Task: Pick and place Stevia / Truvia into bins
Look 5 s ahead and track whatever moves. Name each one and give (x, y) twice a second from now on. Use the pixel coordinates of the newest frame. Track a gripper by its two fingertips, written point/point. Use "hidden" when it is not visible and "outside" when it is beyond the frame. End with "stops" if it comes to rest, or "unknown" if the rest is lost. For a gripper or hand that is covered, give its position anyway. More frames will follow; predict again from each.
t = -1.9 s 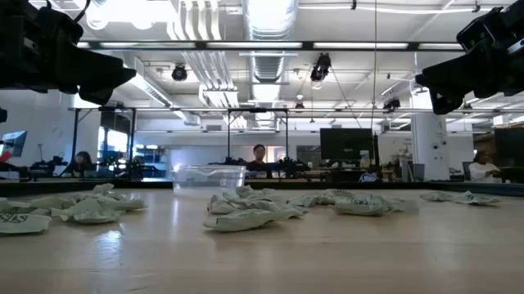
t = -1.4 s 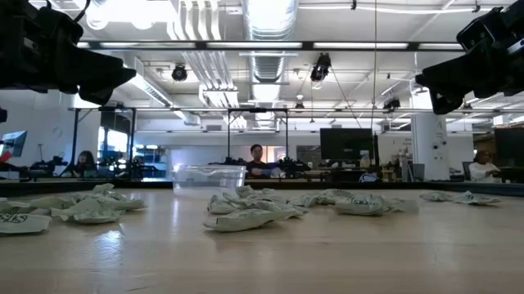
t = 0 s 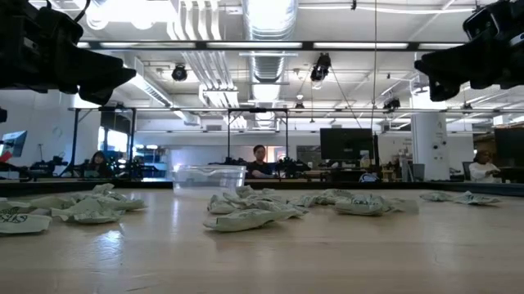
robot's left gripper: (134, 86)/(124, 78) (134, 86)/(124, 78) (134, 85)/(124, 78) (134, 84)/(124, 76) (138, 58)/(128, 49) (141, 78)/(132, 74) (146, 55)/(138, 50) (146, 46)/(137, 38) (145, 13)/(134, 4) (159, 53)/(150, 49) (161, 56)/(151, 52)
robot's right gripper: (420, 61)/(415, 65) (420, 59)/(415, 63) (419, 48)/(414, 52) (420, 54)/(415, 58) (421, 55)/(416, 59) (409, 52)/(405, 56) (391, 9)/(386, 13) (350, 53)/(345, 57) (349, 117)/(348, 119) (344, 150)/(343, 149) (339, 174)/(339, 172)

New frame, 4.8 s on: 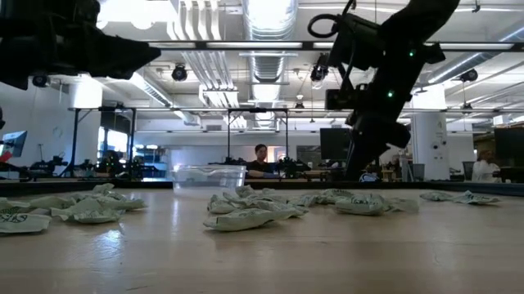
pale green sweetener packet: (336, 195) (336, 195) (336, 195) (332, 188) (305, 157) (258, 104) (230, 98) (207, 144) (206, 181) stops
robot's left gripper: (160, 54)/(151, 50) (162, 62)/(153, 59) (163, 64)/(153, 61) (163, 65)/(153, 61) (163, 65)/(153, 61) (163, 65)/(153, 62) (163, 65)/(153, 62) (164, 70)/(154, 68) (163, 92)/(154, 92) (153, 132)/(147, 130) (129, 173)/(129, 172)
robot's right gripper: (348, 177)/(347, 175) (340, 187)/(339, 184) (341, 194)/(341, 192) (346, 197)/(346, 196) (322, 177)/(322, 177) (253, 103)/(253, 103) (231, 110)/(231, 110) (207, 148)/(207, 148) (214, 149)/(217, 148) (247, 131)/(247, 132) (281, 138)/(278, 138)

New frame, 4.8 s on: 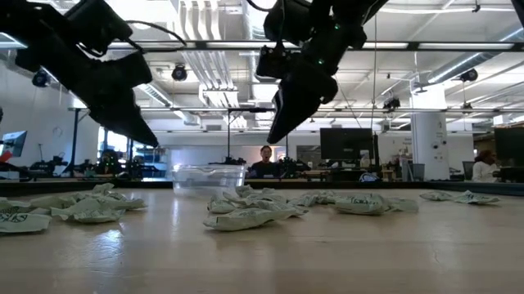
pale green sweetener packet: (101, 191) (97, 192) (96, 191) (97, 191) (99, 190) (101, 189) (106, 189) (109, 193) (111, 195) stops
robot's left gripper: (154, 146)/(153, 143) (113, 193)/(116, 195) (117, 184)/(119, 183) (97, 176)/(97, 174) (88, 188)/(87, 189) (90, 189)/(88, 190) (90, 191)/(88, 192) (97, 189)/(97, 189) (112, 182)/(109, 185) (108, 186)/(104, 190) (100, 200)/(95, 205)
robot's right gripper: (273, 141)/(271, 142) (280, 127)/(276, 127) (280, 126)/(276, 126) (278, 129)/(275, 129) stops

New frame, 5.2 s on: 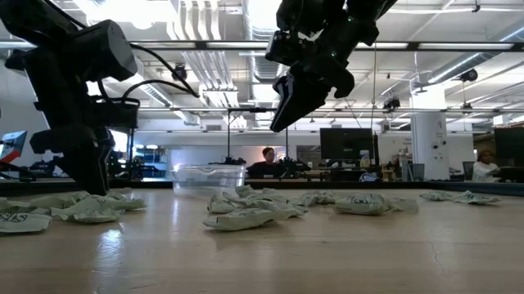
pale green sweetener packet: (115, 194) (135, 176) (193, 137) (195, 156) (198, 174) (199, 185) stops
pale green sweetener packet: (320, 198) (320, 198) (320, 198) (320, 198) (320, 198) (320, 198) (320, 198) (324, 197) (308, 194) (274, 170) (226, 130)
robot's left gripper: (100, 200)/(97, 202) (130, 178)/(130, 178) (188, 144)/(188, 145) (199, 161)/(199, 164) (190, 144)/(189, 151) (170, 127)/(167, 129) (168, 133)/(164, 135) (168, 135)/(164, 137) (167, 135)/(163, 138) (167, 136)/(163, 138) (160, 150)/(155, 150)
robot's right gripper: (276, 130)/(274, 130) (276, 130)/(274, 130) (275, 130)/(273, 130) (275, 130)/(274, 131) (300, 161)/(299, 161) (304, 170)/(302, 171) (311, 189)/(309, 189) (315, 202)/(314, 203) (312, 200)/(311, 200) (268, 159)/(268, 159) (226, 119)/(226, 119)

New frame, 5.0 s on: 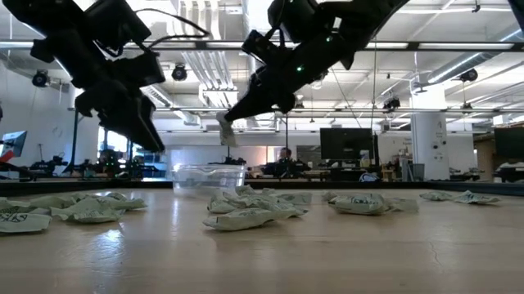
pale green sweetener packet: (226, 130) (212, 178) (209, 188) stops
robot's left gripper: (160, 150)/(155, 150) (143, 186)/(136, 186) (136, 187)/(126, 185) (126, 189)/(109, 186) (117, 198)/(100, 196) (121, 208)/(104, 207) (132, 192)/(115, 189) (135, 199)/(116, 199) (127, 198)/(126, 198) (150, 171)/(148, 170) (157, 201)/(134, 201)
robot's right gripper: (226, 119)/(226, 119) (225, 141)/(225, 140) (229, 133)/(228, 129) (256, 147)/(253, 145) (265, 153)/(262, 151) (265, 153)/(262, 151) (267, 154)/(263, 152) stops

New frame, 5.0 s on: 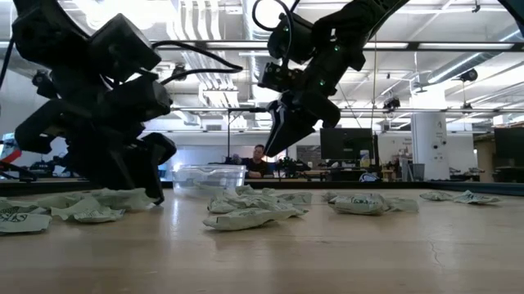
pale green sweetener packet: (130, 199) (129, 203) (185, 149) (204, 141) (203, 163) (206, 185) stops
pale green sweetener packet: (332, 197) (332, 197) (332, 197) (332, 197) (332, 197) (332, 197) (332, 197) (334, 197) (324, 189) (288, 167) (242, 136)
robot's left gripper: (157, 201)/(134, 201) (146, 200)/(139, 200) (195, 141)/(195, 141) (210, 136)/(210, 136) (209, 138)/(209, 145) (197, 135)/(196, 144) (195, 133)/(195, 141) (195, 133)/(194, 141) (195, 133)/(194, 141) (193, 135)/(192, 144) (178, 139)/(176, 145)
robot's right gripper: (269, 156)/(266, 155) (270, 157)/(267, 156) (270, 157)/(267, 156) (270, 157)/(268, 157) (283, 166)/(282, 166) (324, 186)/(324, 187) (337, 192)/(337, 192) (337, 199)/(337, 199) (326, 192)/(326, 192) (279, 163)/(279, 163) (237, 133)/(237, 133)

